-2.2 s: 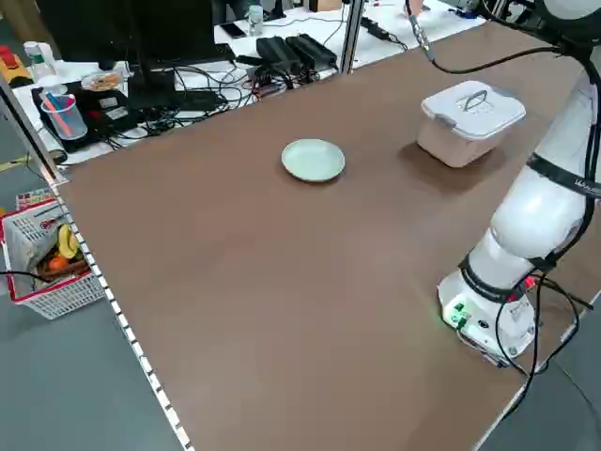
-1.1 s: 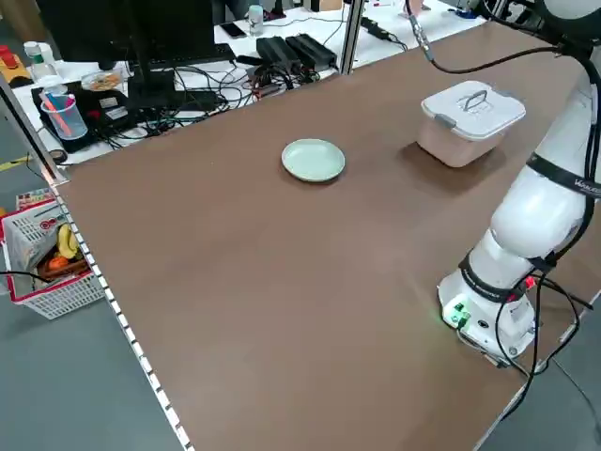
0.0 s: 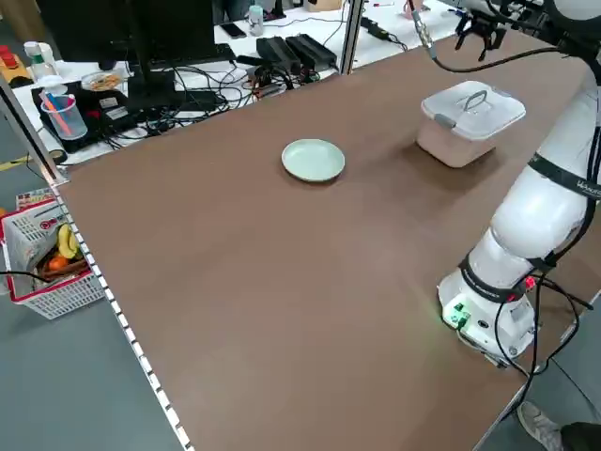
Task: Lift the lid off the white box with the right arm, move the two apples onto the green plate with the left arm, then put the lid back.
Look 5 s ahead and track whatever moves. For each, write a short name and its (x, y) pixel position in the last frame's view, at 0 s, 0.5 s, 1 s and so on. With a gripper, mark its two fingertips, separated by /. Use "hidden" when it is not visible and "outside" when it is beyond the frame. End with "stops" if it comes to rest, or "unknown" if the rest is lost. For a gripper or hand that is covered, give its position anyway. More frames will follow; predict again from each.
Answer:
white lid with grey handle: (473, 108) (473, 108) (473, 108) (473, 108) (473, 108) (473, 108) (475, 102) (477, 91) (481, 61) (491, 48) (504, 49)
right gripper: (456, 49)/(480, 60) (459, 59)/(483, 71) (462, 70)/(486, 81) (466, 80)/(488, 90) (469, 88)/(485, 96) (473, 96)/(483, 102) (477, 93)/(483, 97) (481, 81)/(486, 84) (485, 52)/(490, 55) (493, 39)/(498, 42) (504, 40)/(509, 42)

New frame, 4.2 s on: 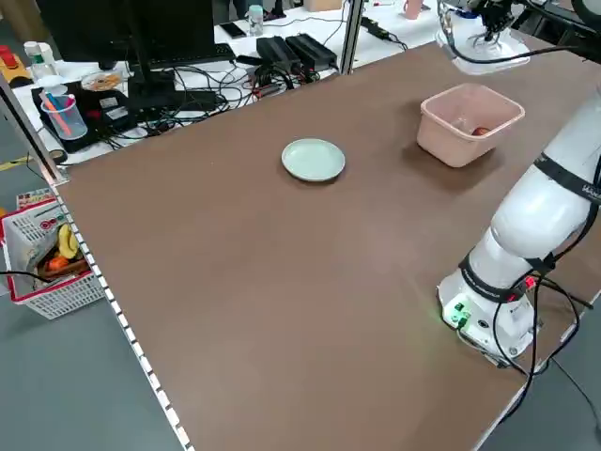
white lid with grey handle: (483, 47) (496, 48) (509, 50) (521, 50) (528, 49) stops
left gripper: outside outside outside (451, 66)/(456, 58) (465, 104)/(470, 96) (464, 118)/(472, 110) (463, 132)/(474, 125) (464, 138)/(475, 131) (465, 138)/(475, 132) (466, 139)/(476, 132) (446, 117)/(456, 111)
right gripper: (486, 39)/(491, 41) (498, 39)/(502, 42) (509, 40)/(513, 42) (518, 40)/(523, 42) stops

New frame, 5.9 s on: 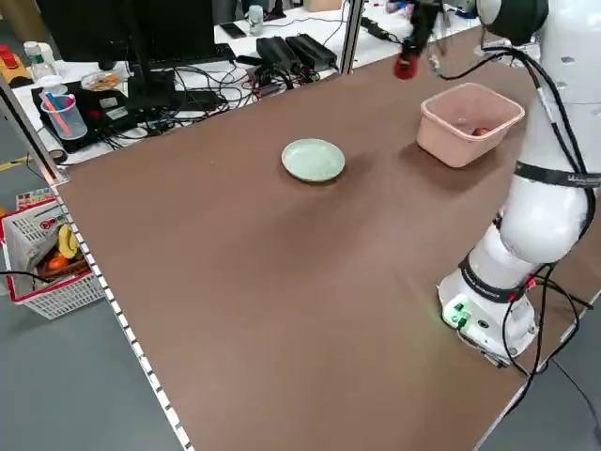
red apple with yellow top: (406, 68) (358, 102) (311, 136) (290, 152) stops
left gripper: (400, 69)/(412, 62) (352, 104)/(365, 97) (304, 140)/(318, 132) (282, 155)/(299, 146) (289, 138)/(309, 129) (305, 110)/(327, 100) (369, 104)/(390, 97) (432, 99)/(454, 95) (473, 103)/(494, 100) (478, 122)/(498, 119) (480, 134)/(499, 131)

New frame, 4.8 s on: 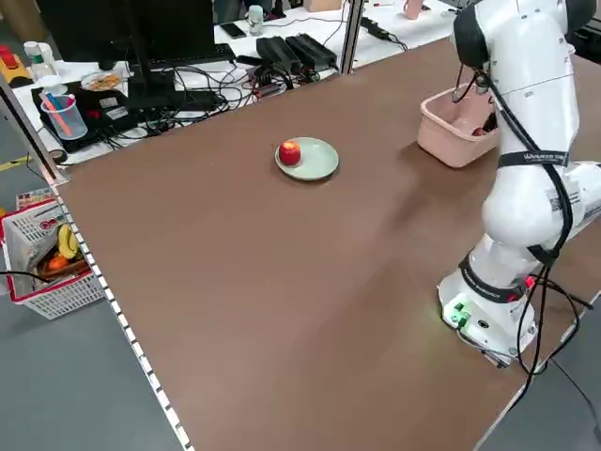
white lid with grey handle: hidden hidden hidden hidden hidden hidden hidden (513, 52) (512, 59) (510, 68) (508, 81)
dark red apple: (482, 137) (482, 137) (482, 137) (482, 137) (482, 137) (482, 137) hidden hidden hidden (318, 119) (319, 133)
left gripper: (482, 133)/(501, 130) (478, 135)/(497, 132) (474, 137)/(494, 134) (473, 138)/(492, 134) (473, 138)/(491, 134) (473, 138)/(490, 134) (451, 104)/(468, 100) (423, 61)/(441, 57) (374, 82)/(393, 75) (319, 119)/(339, 110) (308, 139)/(329, 130)
right gripper: (522, 39)/(527, 41) (522, 39)/(527, 41) (522, 39)/(527, 41) (522, 39)/(527, 41) (522, 39)/(527, 41) (522, 39)/(527, 41) (518, 41)/(523, 42) (513, 42)/(518, 44) (510, 49)/(515, 51) (508, 58)/(513, 60) (506, 71)/(511, 73)

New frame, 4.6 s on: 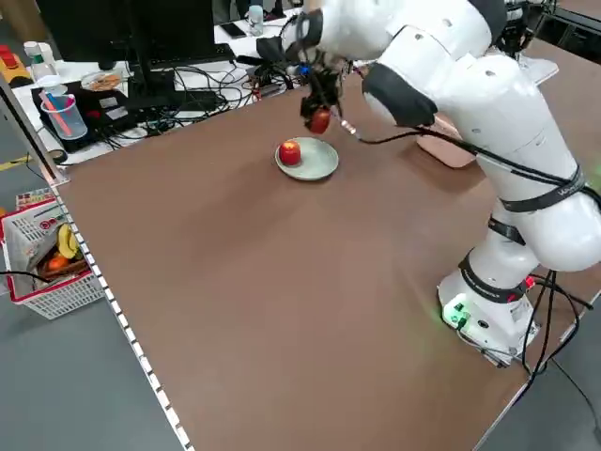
white lid with grey handle: (510, 70) (508, 84) (506, 92) hidden hidden hidden (472, 109) stops
dark red apple: (318, 119) (319, 136) (319, 149) (317, 154) stops
left gripper: (308, 126)/(328, 116) (309, 142)/(329, 133) (307, 152)/(330, 143) (303, 153)/(331, 144) (303, 136)/(330, 127) (304, 114)/(329, 106) (305, 92)/(328, 85) outside outside outside outside
right gripper: (508, 60)/(513, 62) (506, 74)/(510, 76) (500, 85)/(505, 87) (490, 93)/(495, 94) (484, 96)/(489, 98) (479, 98)/(485, 100) (474, 100)/(480, 102) (473, 100)/(481, 103) (472, 100)/(483, 104) (470, 101)/(485, 104) (469, 86)/(487, 91)

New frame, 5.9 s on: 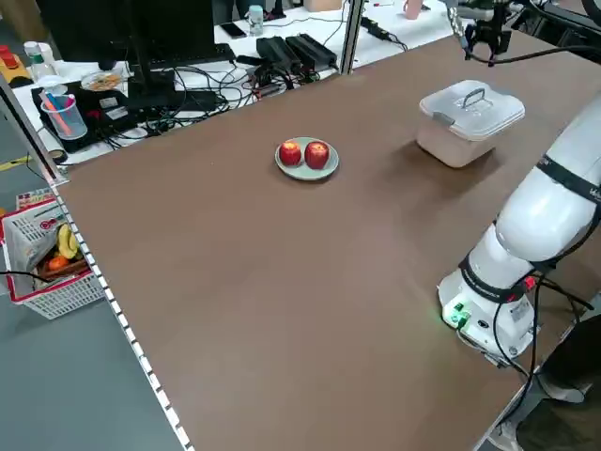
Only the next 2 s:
right gripper: (467, 59)/(491, 66) (481, 17)/(503, 23) outside outside outside

